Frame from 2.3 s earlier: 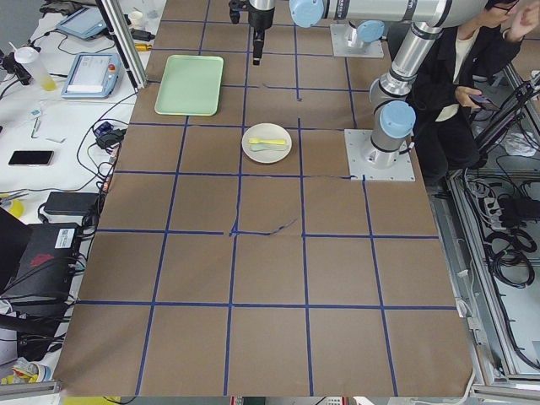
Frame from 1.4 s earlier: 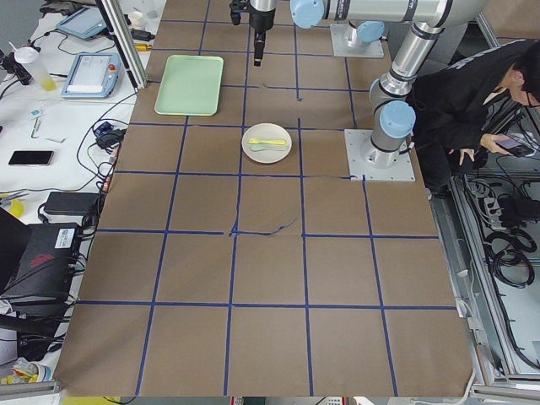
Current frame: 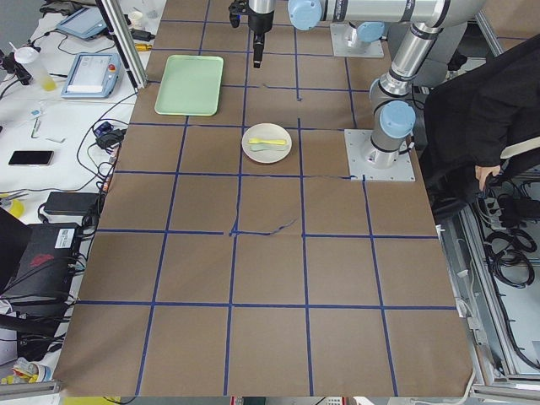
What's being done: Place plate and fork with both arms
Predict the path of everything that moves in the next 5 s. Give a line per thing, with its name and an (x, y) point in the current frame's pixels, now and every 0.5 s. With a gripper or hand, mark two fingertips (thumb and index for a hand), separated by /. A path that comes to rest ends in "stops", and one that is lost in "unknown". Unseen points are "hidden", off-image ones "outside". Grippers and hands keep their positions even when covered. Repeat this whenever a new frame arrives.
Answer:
white round plate: (267, 143) (267, 143) (267, 143) (267, 143) (267, 143) (266, 143) (254, 131) (241, 119) (217, 102) (194, 86) (186, 80)
hand on the left: (495, 175)/(482, 190) (504, 181)/(489, 196) (512, 186)/(496, 202) outside outside outside outside outside outside outside outside
robot's left gripper: (257, 69)/(257, 52) (258, 83)/(258, 68) (263, 133)/(260, 116) (269, 168)/(267, 150) (271, 170)/(270, 156) (270, 168)/(270, 163) (263, 162)/(263, 160) (244, 140)/(244, 139) (215, 118)/(215, 117) (192, 105)/(192, 104) (188, 100)/(188, 99)

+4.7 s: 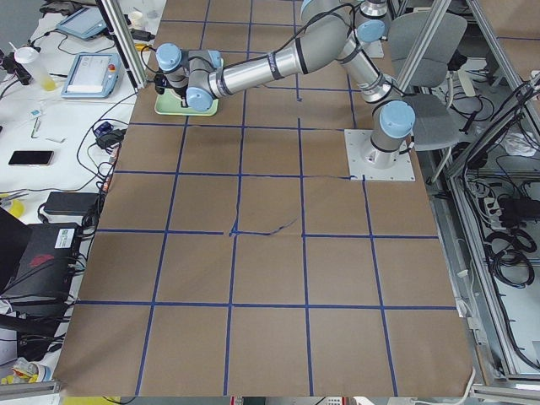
robot's left gripper: (189, 102)/(189, 101) (189, 100)/(189, 99) (191, 100)/(191, 98) (198, 111)/(196, 94) (220, 106)/(217, 90) (241, 74)/(239, 59) (247, 61)/(246, 44) stops
robot's right gripper: outside outside outside outside outside outside outside outside (226, 22)/(225, 10) (199, 69)/(201, 57) (197, 84)/(199, 74)

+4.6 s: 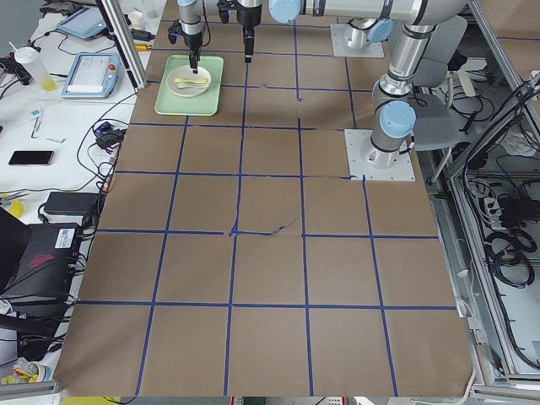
yellow fork: (190, 81) (190, 81) (190, 81) (190, 81) (187, 73) (187, 60) (195, 59) stops
robot's right gripper: (197, 72)/(199, 60) (197, 84)/(199, 75) (201, 86)/(201, 79) (202, 86)/(202, 82) (200, 77)/(200, 74) (200, 62)/(200, 59) (207, 65)/(207, 62) (207, 64)/(208, 57) (219, 34)/(218, 20) (250, 8)/outside (259, 4)/outside

